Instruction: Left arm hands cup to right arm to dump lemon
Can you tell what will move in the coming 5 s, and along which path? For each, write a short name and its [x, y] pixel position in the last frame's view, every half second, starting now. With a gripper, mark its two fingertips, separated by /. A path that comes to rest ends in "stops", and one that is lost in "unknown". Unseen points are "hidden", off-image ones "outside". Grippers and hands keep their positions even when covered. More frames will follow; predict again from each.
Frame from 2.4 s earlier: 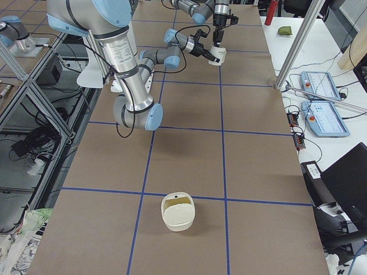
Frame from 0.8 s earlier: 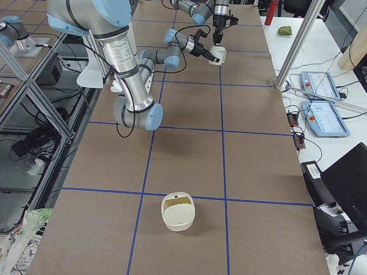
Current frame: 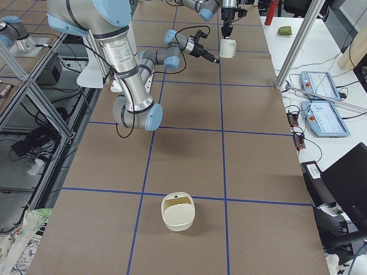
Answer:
white mug: [228, 49] [244, 44] [242, 38] [238, 32] [228, 28] [216, 25] [210, 28] [204, 30] [200, 31] stops
robot's left gripper: [227, 45]/[228, 45] [241, 41]/[241, 41] [246, 34]/[247, 34] [238, 28]/[238, 28] [224, 23]/[224, 24] [215, 21]/[215, 22] [208, 25]/[208, 25] [201, 26]/[201, 26] [202, 22]/[201, 26] [213, 13]/[210, 19] [224, 2]/[222, 8]
robot's right gripper: [214, 58]/[219, 62] [215, 57]/[220, 62] [221, 60]/[226, 64] [227, 64]/[233, 67] [236, 70]/[244, 76] [237, 84]/[246, 96] [234, 91]/[241, 104] [229, 95]/[234, 108] [226, 105]/[230, 119] [227, 120]/[233, 134] [222, 132]/[228, 148]

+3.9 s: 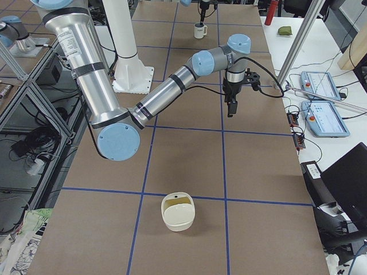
robot's left gripper: [201, 23]/[201, 27] [210, 15]/[207, 21] [223, 4]/[221, 10] outside/[222, 5] outside/[222, 3] outside/[220, 2] outside/[218, 3] outside/[216, 3] outside/[216, 1] outside/[210, 0] outside
robot's right gripper: [227, 103]/[230, 117] [228, 116]/[233, 131] [223, 131]/[229, 147] [217, 138]/[223, 155] [208, 158]/[212, 176] [201, 167]/[204, 186] [200, 172]/[202, 192] [201, 172]/[201, 193] stops

